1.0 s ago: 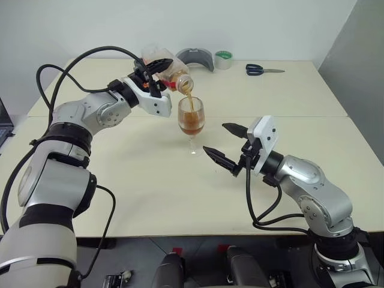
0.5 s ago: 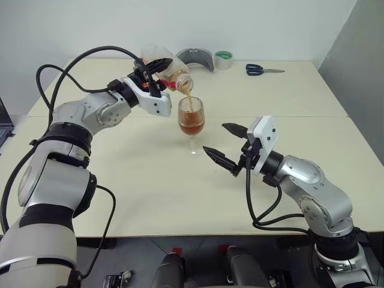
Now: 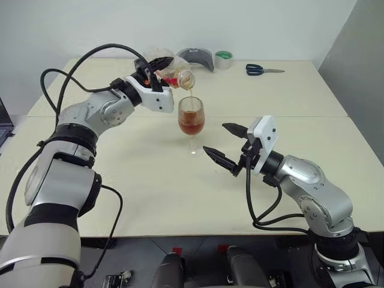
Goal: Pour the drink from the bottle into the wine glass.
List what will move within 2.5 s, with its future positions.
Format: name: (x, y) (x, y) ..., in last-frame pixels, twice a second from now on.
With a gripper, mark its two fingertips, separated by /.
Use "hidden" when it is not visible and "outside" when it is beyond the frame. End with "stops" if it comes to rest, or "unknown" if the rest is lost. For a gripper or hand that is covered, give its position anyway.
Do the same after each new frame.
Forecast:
clear plastic bottle with red label: (167, 68) (170, 74) (122, 99) (118, 124) stops
left gripper: (174, 58)/(167, 77) (173, 62)/(178, 79) (110, 99)/(130, 100) (102, 122)/(127, 123) (95, 133)/(128, 134) (91, 142)/(127, 142)
right gripper: (203, 146)/(222, 125) (202, 137)/(222, 113) (200, 154)/(216, 128) (193, 158)/(207, 131) (197, 160)/(213, 136) (209, 161)/(228, 143)

